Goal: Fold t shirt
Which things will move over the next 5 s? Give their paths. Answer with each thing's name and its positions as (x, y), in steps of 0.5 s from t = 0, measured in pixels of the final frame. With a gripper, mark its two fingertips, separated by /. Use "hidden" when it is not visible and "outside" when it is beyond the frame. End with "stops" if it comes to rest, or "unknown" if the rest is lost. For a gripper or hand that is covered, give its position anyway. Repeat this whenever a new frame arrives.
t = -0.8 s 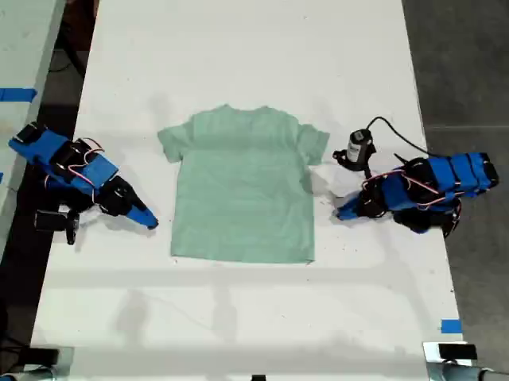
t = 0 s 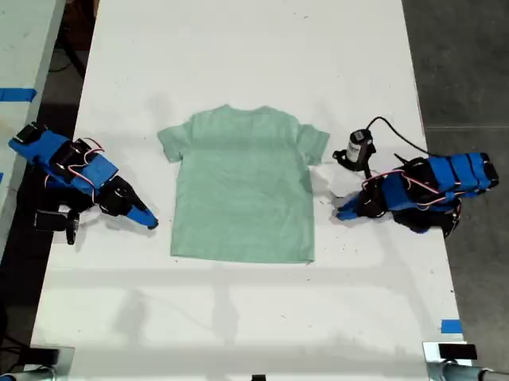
robot's left gripper: (156, 224)/(155, 226) (156, 224)/(155, 226) (164, 213)/(164, 214) (175, 185)/(176, 185) stops
robot's right gripper: (342, 212)/(341, 214) (342, 212)/(341, 214) (342, 212)/(341, 214) (325, 191)/(325, 191) (350, 131)/(331, 125) (338, 138)/(323, 131) (326, 130)/(325, 129) (267, 131)/(266, 130) (265, 130)/(246, 131) (325, 176)/(324, 176) (341, 197)/(339, 198)

